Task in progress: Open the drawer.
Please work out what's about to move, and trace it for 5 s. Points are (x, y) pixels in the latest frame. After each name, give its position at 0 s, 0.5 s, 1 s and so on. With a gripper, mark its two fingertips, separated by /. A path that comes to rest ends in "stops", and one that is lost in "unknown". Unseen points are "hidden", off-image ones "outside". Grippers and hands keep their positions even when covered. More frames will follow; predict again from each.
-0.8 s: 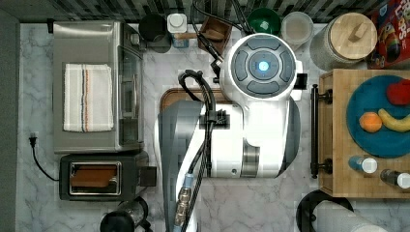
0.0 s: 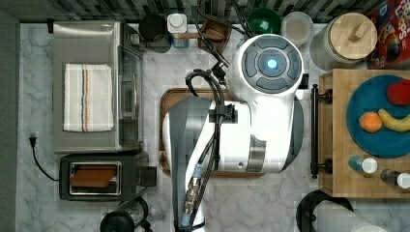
gripper: (254, 103)/(229, 77) (278, 94)/(245, 78) (299, 90)/(265, 82) (329, 93)/(296, 86) (333, 98)/(301, 92) (336, 102)/(305, 100) (339, 107)/(308, 103) (333, 116)/(304, 112) (323, 126)/(296, 122) (321, 134)/(295, 129) (321, 133)/(294, 128)

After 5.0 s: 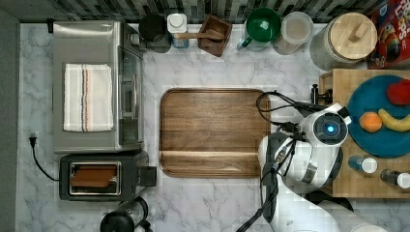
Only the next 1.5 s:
wooden drawer with black handle: (361, 131) (352, 131) (327, 131) (309, 131)
pale flat packet: hidden hidden (313, 153) (303, 153)
gripper: (321, 133)/(294, 128) (314, 132)/(288, 126) (282, 128)/(257, 119) (253, 123)/(229, 116)

